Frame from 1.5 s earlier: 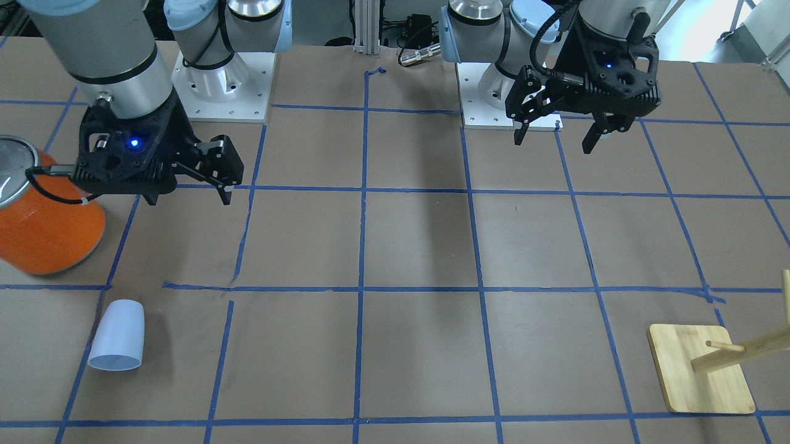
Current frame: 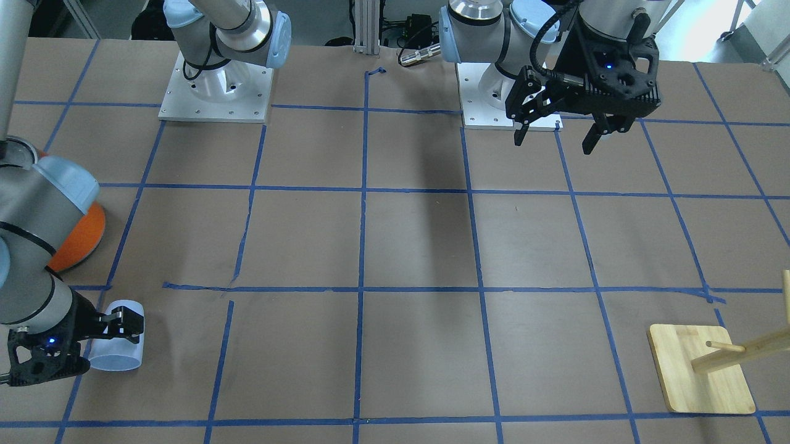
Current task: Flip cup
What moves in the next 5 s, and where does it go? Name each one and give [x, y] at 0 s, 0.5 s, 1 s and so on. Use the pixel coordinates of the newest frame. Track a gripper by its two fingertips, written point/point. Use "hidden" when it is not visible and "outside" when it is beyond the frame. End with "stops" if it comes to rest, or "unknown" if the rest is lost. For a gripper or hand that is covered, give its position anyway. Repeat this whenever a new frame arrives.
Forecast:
light blue cup: [117, 335] [125, 336] [133, 337] [203, 334] [312, 324] [343, 307] [374, 290] [379, 293] [384, 297] stops
robot's right gripper: [136, 340]/[81, 354] [142, 342]/[91, 355] [142, 342]/[96, 355] [215, 331]/[171, 354] [332, 300]/[301, 331] [380, 271]/[366, 305] [384, 267]/[385, 302] [384, 273]/[391, 307] [386, 273]/[393, 309] [385, 264]/[392, 304] [356, 217]/[358, 259]

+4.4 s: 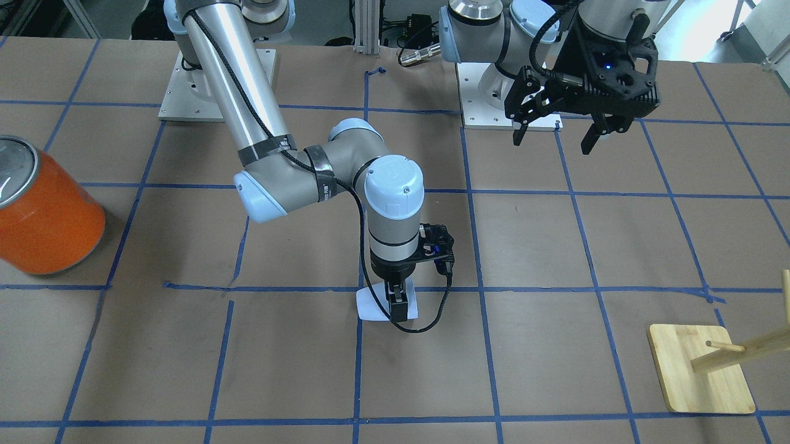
robot's left gripper: [584, 146]/[517, 141] [585, 144]/[517, 138] [567, 144]/[501, 134] [527, 179]/[475, 166] [511, 232]/[466, 223] [476, 266]/[438, 263] [434, 272]/[401, 278] [409, 268]/[375, 274] [408, 287]/[374, 291] [396, 298]/[378, 301] [388, 301]/[385, 302]
robot's right gripper: [386, 268]/[393, 307] [365, 233]/[369, 274] [334, 167]/[329, 208] [300, 159]/[261, 195] [270, 158]/[201, 176] [266, 149]/[197, 155] [232, 155]/[163, 155] [224, 158]/[153, 158] [226, 163]/[157, 163] [226, 175]/[157, 175] [229, 176]/[159, 176]

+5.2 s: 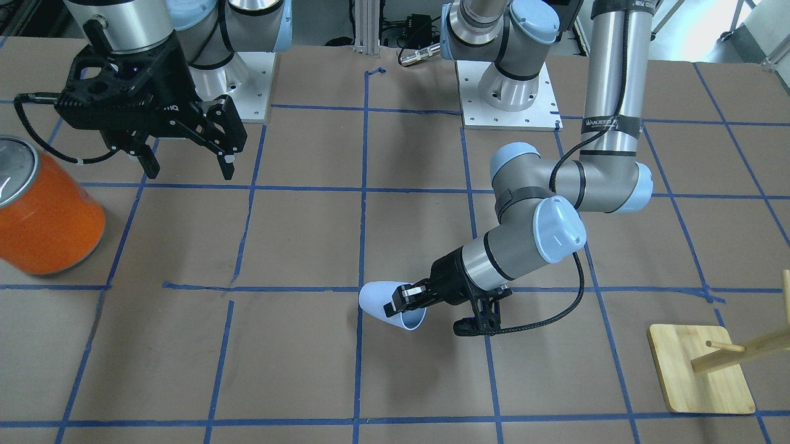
light blue cup: [391, 305] [444, 317] [495, 330] [523, 343] [550, 357] [576, 368] [570, 362] [565, 356] stops
robot's left gripper: [390, 305]/[387, 306] [431, 317]/[428, 318] [527, 336]/[523, 336] [567, 349]/[563, 348] [561, 361]/[557, 360] [557, 359]/[553, 359] [553, 355]/[549, 355] [566, 356]/[540, 353] [587, 330]/[532, 322] [571, 239]/[511, 236] [570, 143]/[504, 144]

